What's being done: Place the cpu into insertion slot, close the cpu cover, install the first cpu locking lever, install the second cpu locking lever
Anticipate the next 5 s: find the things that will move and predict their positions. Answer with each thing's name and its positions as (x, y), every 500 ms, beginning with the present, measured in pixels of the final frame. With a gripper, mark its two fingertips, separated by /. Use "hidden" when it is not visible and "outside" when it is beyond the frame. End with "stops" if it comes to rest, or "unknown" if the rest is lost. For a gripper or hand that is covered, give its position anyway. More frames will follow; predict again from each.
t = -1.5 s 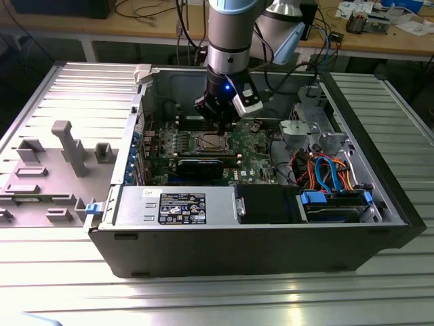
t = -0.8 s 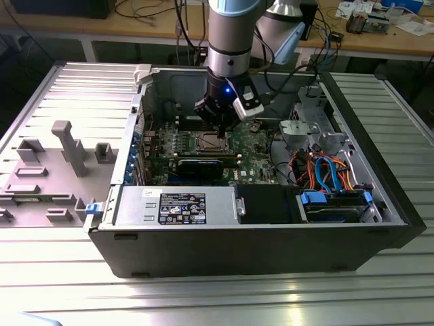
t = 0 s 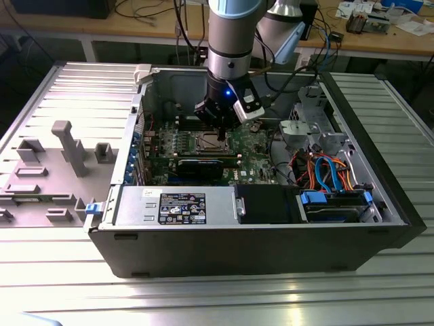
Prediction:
gripper: (222, 138)/(221, 138) (222, 138)/(221, 138) (222, 141)/(221, 141) (220, 142)/(220, 142) (220, 142)/(220, 142) (220, 142)/(220, 142) (220, 140)/(219, 140) (218, 143)/(218, 143) (213, 145)/(213, 145) stops

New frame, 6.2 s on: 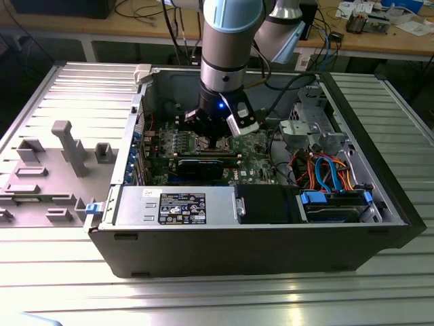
metal cpu locking lever: (216, 145) (215, 145) (214, 146) (213, 147) (212, 148) (211, 149) stops
gripper: (212, 146)/(212, 146) (210, 147)/(210, 147) (209, 147)/(208, 147) (208, 148)/(208, 148) (206, 148)/(206, 148) (203, 148)/(203, 148) (201, 149)/(201, 149) (199, 149)/(199, 149) stops

